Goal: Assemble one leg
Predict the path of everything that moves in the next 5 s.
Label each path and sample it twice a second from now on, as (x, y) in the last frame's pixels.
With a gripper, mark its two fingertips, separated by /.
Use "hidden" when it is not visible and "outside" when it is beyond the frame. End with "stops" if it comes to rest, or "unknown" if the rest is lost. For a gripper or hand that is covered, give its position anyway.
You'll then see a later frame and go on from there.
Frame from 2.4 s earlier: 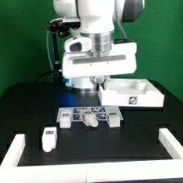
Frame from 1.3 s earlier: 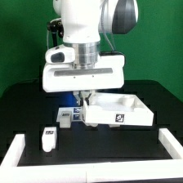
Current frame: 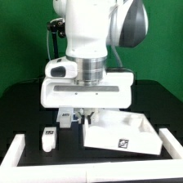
white square tabletop: (121, 133) (123, 134) (130, 142) (138, 146) (136, 147) stops
gripper: (87, 123)/(89, 123) (86, 125)/(88, 125) (92, 132)/(94, 132) (101, 140)/(103, 141) (96, 145)/(106, 147) (83, 139)/(110, 143) (79, 118)/(106, 121) (98, 114)/(125, 117) (112, 104)/(138, 107) (103, 106)/(128, 108) (99, 105)/(123, 108)

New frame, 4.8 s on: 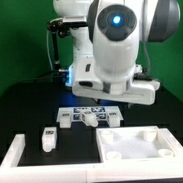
white table leg with tags: (114, 118) (114, 118) (114, 118) (114, 118) (114, 118) (114, 118) (114, 118) (115, 118) (121, 108) (125, 102) (131, 105)
gripper: (101, 103)/(125, 106) (109, 108)/(133, 109) (111, 109)/(136, 108) (107, 115)/(131, 114) (106, 116)/(129, 115) (107, 115)/(129, 116) (105, 117)/(127, 118) (111, 117)/(121, 118) (116, 107)/(126, 107) (119, 101)/(130, 100) (127, 94)/(139, 93)

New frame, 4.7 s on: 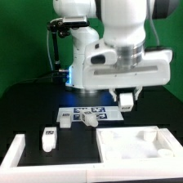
white table leg with tags: (126, 102) (134, 107) (141, 112) (144, 116) (160, 126) (166, 130) (167, 132) (167, 135) (168, 138) (168, 139) (167, 138)
gripper: (119, 101)/(131, 100) (132, 95)/(145, 94) (136, 101)/(150, 100) (137, 107)/(151, 107) (154, 117)/(168, 116) (159, 121)/(173, 120) (160, 124)/(174, 124) (162, 125)/(175, 124) (162, 130)/(175, 130) (161, 131)/(176, 130) (151, 127)/(181, 125)

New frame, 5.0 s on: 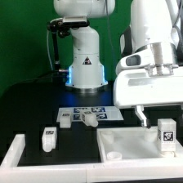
gripper: (151, 127)/(181, 125) (157, 130)/outside (157, 134)/outside (163, 133)/(177, 133) (163, 132)/(176, 135) (164, 132)/(173, 136) (159, 132)/outside (152, 136)/(181, 134) (160, 136)/(174, 135) (161, 134)/(174, 137) (168, 133)/(175, 138)

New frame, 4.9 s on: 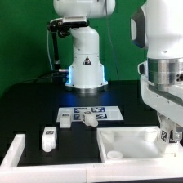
white table leg with tags: (169, 139) (169, 140) (169, 140) (168, 140) stops
gripper: (168, 133)/(175, 138) (161, 132)/(181, 139) (155, 134)/outside (156, 138)/(181, 137) (161, 137)/(175, 138) (163, 135)/(169, 140) (159, 134)/(174, 142) (155, 136)/outside (150, 140)/(181, 139) (159, 139)/(173, 140) (160, 136)/(170, 141)

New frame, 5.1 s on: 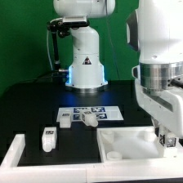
white square tabletop: (137, 147) (137, 147) (137, 147) (137, 147) (137, 147) (137, 146) (137, 147) (137, 147) (137, 147) (137, 147) (130, 144)
white table leg with tags: (168, 141) (168, 141) (168, 142) (168, 142) (168, 142) (167, 141) (167, 142) (168, 142) (168, 142) (168, 142) (158, 141)
gripper: (161, 137)/(169, 142) (161, 135)/(168, 144) (150, 138)/(178, 146) (156, 136)/outside (162, 136)/(177, 137) (161, 133)/(172, 137) (164, 134)/(170, 139) (158, 135)/(180, 144) (154, 137)/outside (156, 140)/(181, 141) (155, 139)/(169, 142)

